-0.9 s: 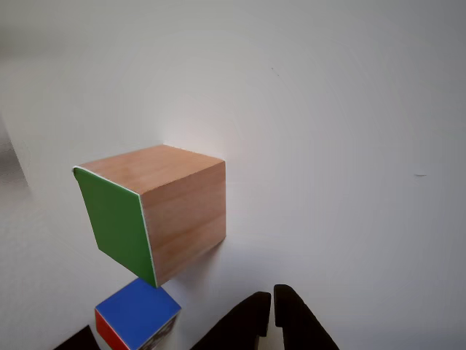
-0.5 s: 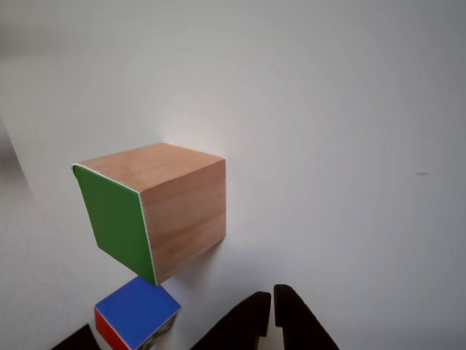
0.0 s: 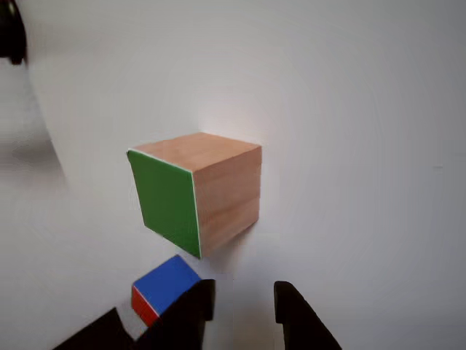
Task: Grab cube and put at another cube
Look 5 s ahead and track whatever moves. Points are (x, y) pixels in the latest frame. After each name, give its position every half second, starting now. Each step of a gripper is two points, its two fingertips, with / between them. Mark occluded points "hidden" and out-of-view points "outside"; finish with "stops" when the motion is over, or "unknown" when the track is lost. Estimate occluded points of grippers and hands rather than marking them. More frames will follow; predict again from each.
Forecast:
wooden cube with green face: (197, 190) (203, 206) (210, 222) (198, 254) (188, 288) (194, 297) (194, 297) (194, 297) (194, 297) (194, 297) (189, 288)
black gripper: (210, 280)/(280, 282) (165, 283)/(280, 281) (119, 286)/(280, 281) (88, 288)/(280, 280) (99, 288)/(280, 280) (116, 285)/(280, 281) (116, 285)/(280, 281) (116, 285)/(280, 281) (116, 285)/(280, 281) (116, 285)/(280, 281) (99, 288)/(282, 280)

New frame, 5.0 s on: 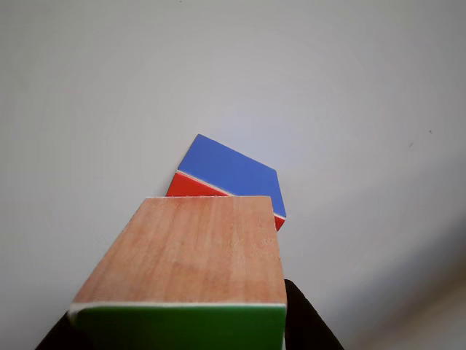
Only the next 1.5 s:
wooden cube with green face: (189, 288) (197, 286) (206, 284) (210, 282)
black gripper: (99, 288)/(282, 280) (90, 290)/(281, 281) (81, 292)/(280, 281) (75, 293)/(280, 281)

